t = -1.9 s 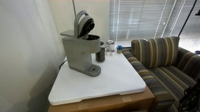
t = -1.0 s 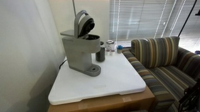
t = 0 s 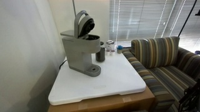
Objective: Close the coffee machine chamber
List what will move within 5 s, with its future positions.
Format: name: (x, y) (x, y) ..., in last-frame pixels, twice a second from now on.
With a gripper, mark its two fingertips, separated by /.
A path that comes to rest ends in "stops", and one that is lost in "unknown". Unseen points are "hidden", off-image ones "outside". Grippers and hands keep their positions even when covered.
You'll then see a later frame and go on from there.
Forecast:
grey coffee machine lid with handle: (84, 25) (84, 25) (84, 25) (84, 25) (84, 25) (86, 27) (87, 28) (88, 29) (88, 32) (89, 34) (89, 34)
gripper: outside (87, 2)/(76, 2) (83, 1)/(74, 1) (76, 7)/(74, 8) (76, 12)/(76, 12) (84, 15)/(84, 15) (91, 17)/(91, 17) (94, 20)/(94, 20) (96, 24)/(96, 24) (98, 28)/(98, 28) (98, 27)/(98, 27)

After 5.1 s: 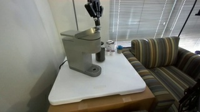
gripper: (98, 26)/(98, 26) (95, 14)/(95, 14) (90, 16)/(90, 16) (94, 19)/(94, 19) (98, 23)/(98, 23) (99, 27)/(98, 27) (99, 27)/(98, 27) (98, 27)/(98, 27) (99, 30)/(99, 30) (99, 36)/(99, 36) (98, 35)/(98, 35)

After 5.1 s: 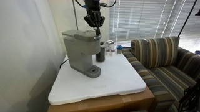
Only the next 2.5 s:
gripper: (98, 35)/(98, 35) (98, 35)/(98, 35) (97, 33)/(97, 33) (98, 28)/(97, 28) (100, 26)/(95, 26) (103, 23)/(91, 23)

